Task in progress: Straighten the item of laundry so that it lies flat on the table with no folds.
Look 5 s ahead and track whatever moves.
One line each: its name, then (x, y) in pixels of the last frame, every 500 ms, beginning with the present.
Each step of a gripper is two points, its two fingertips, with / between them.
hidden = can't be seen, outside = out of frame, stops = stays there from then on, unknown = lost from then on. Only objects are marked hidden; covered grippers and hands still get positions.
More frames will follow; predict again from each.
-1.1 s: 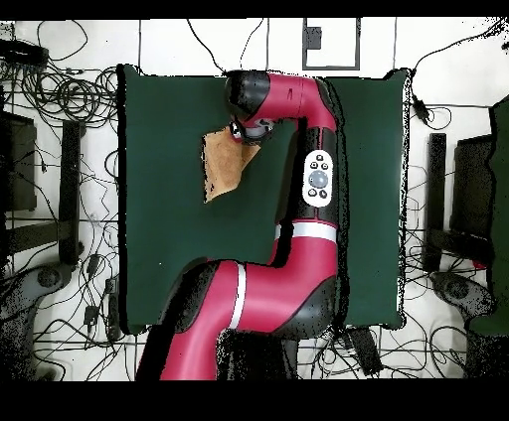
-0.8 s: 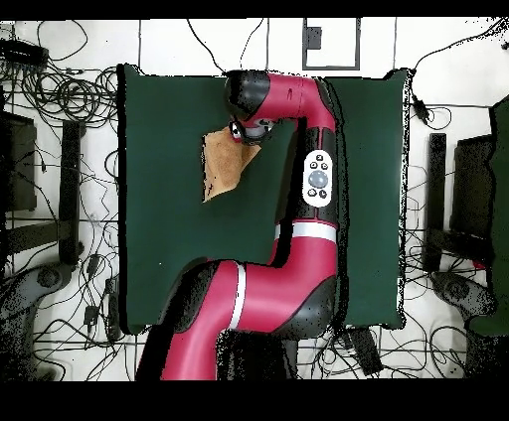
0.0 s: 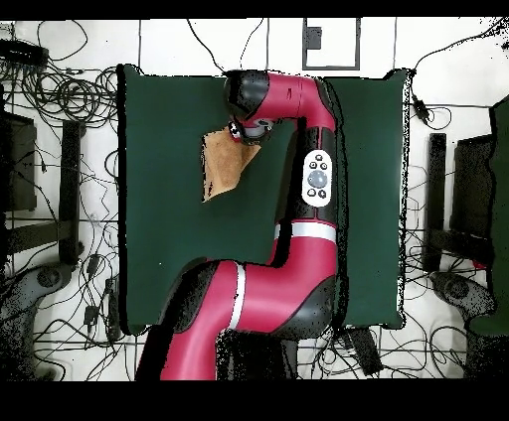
orange cloth: (228, 159) (240, 149) (269, 126) (303, 114) (324, 112) (323, 111) (331, 106) (354, 98) (360, 86) (346, 71) (305, 67)
gripper: (251, 143)/(251, 143) (260, 139)/(260, 139) (303, 122)/(303, 122) (350, 114)/(350, 114) (380, 106)/(380, 106) (376, 104)/(376, 104) (378, 94)/(378, 94) (423, 71)/(423, 71) (431, 45)/(431, 45) (398, 7)/(398, 7) outside

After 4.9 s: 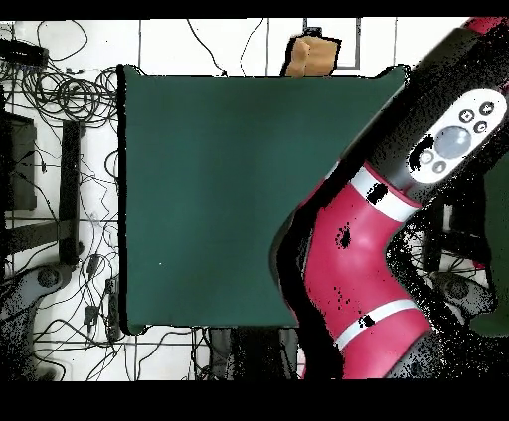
orange cloth: (312, 60) (277, 92) stops
gripper: outside outside outside outside outside (355, 26)/(355, 26) (351, 27)/(351, 27) (340, 20)/(340, 20) (336, 15)/(336, 15) (301, 26)/(301, 26) (276, 46)/(276, 46)

